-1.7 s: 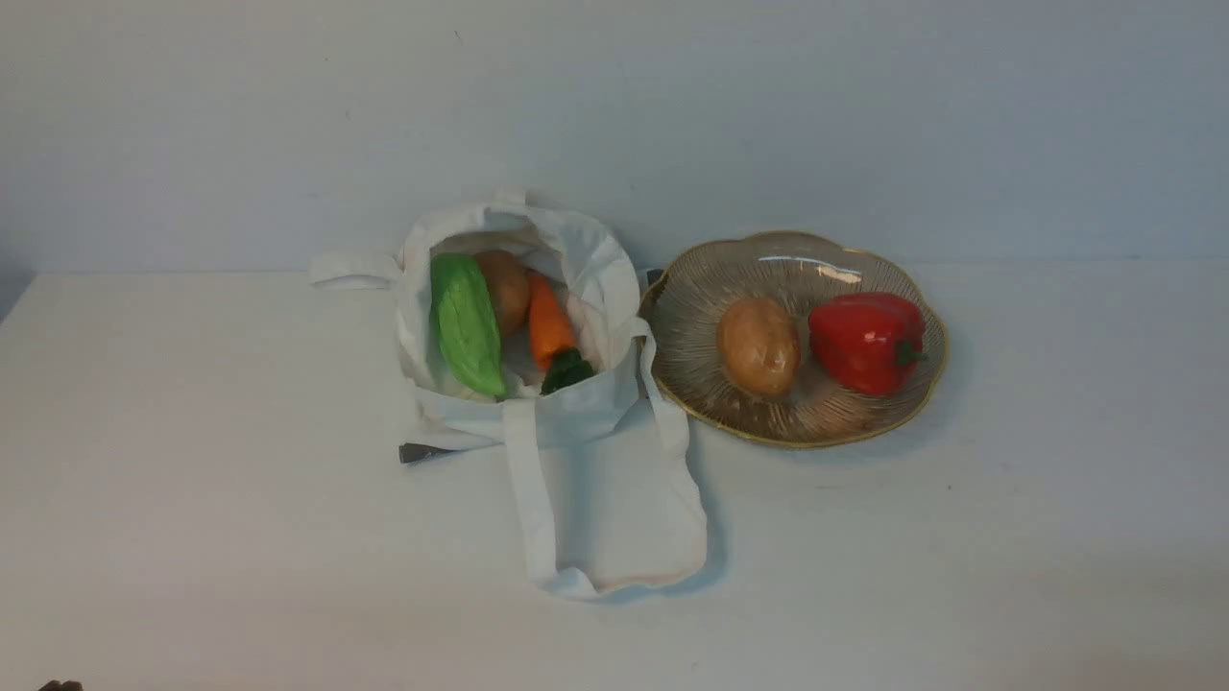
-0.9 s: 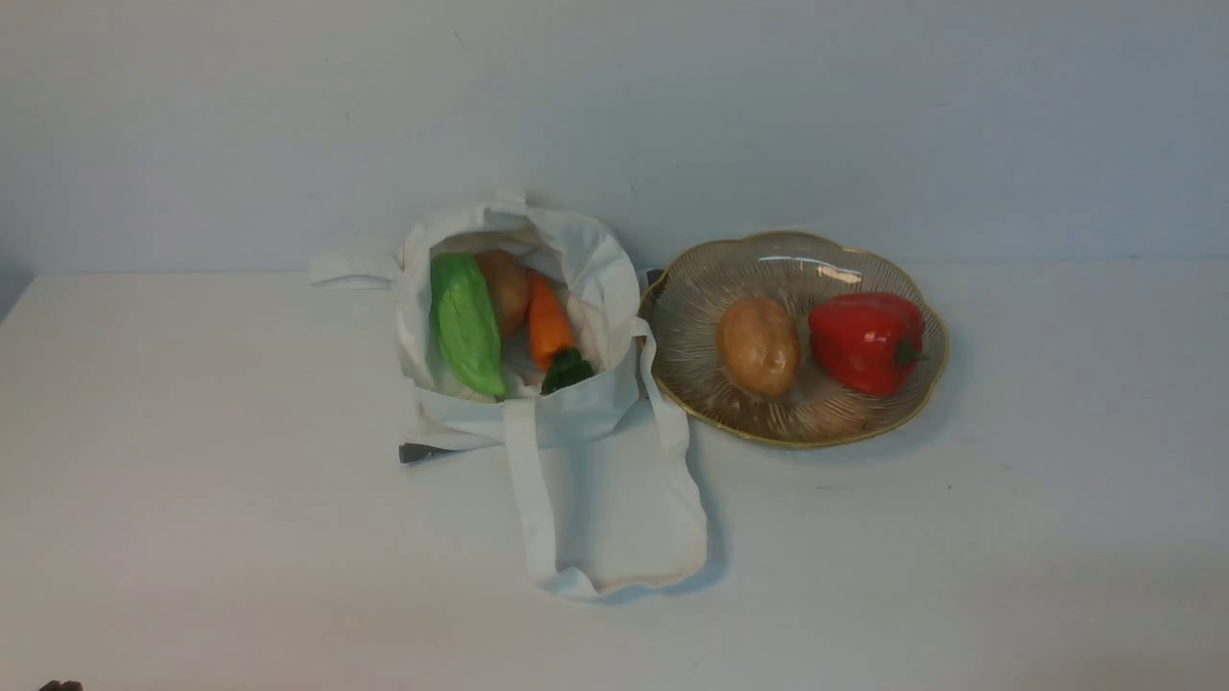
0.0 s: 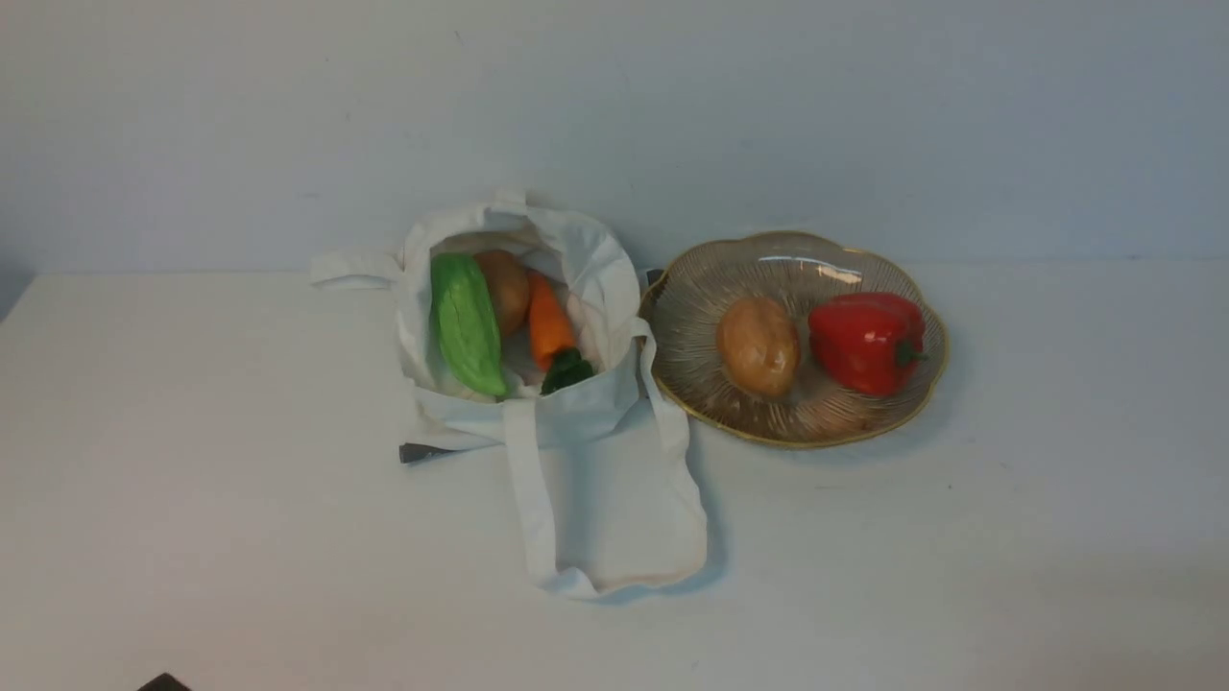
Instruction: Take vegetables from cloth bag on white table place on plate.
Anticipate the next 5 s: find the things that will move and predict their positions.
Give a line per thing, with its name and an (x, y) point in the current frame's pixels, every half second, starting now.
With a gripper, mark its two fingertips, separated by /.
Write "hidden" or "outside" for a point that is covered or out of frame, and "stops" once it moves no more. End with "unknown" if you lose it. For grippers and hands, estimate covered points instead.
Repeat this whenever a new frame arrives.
green cucumber: (467, 324) (467, 324) (467, 324) (467, 324) (467, 324) (464, 327) (559, 333) (680, 340) (747, 322) (725, 324) (716, 362)
robot's left gripper: outside (151, 628)/(151, 628) (224, 557)/(224, 557) (469, 383)/(469, 383) (471, 333)/(507, 330) (433, 331)/(500, 330) (464, 353)/(516, 350) (572, 321)/(632, 312) (749, 327)/(803, 334) (706, 333)/(771, 332) (728, 300)/(803, 295)

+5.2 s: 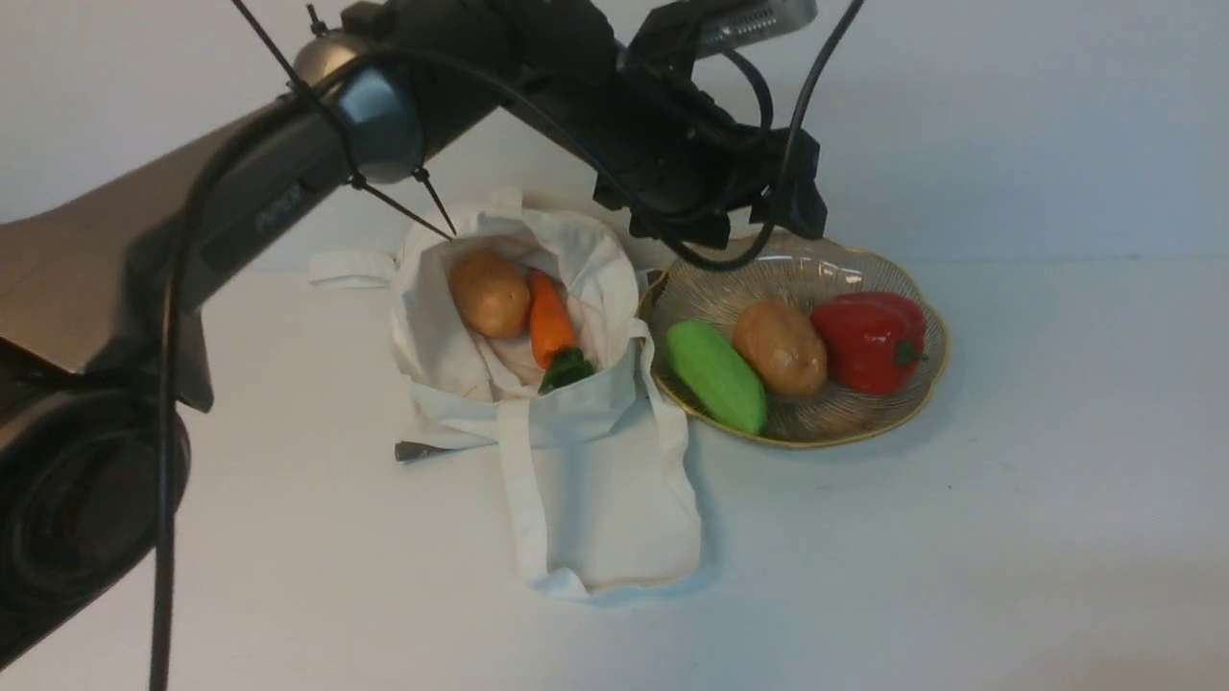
robot's left gripper: (734, 239)/(815, 231) (758, 212)/(772, 213) (468, 307)/(468, 307) (332, 574)/(332, 574) outside (214, 689)/(214, 689) (56, 689)/(56, 689) outside outside stops

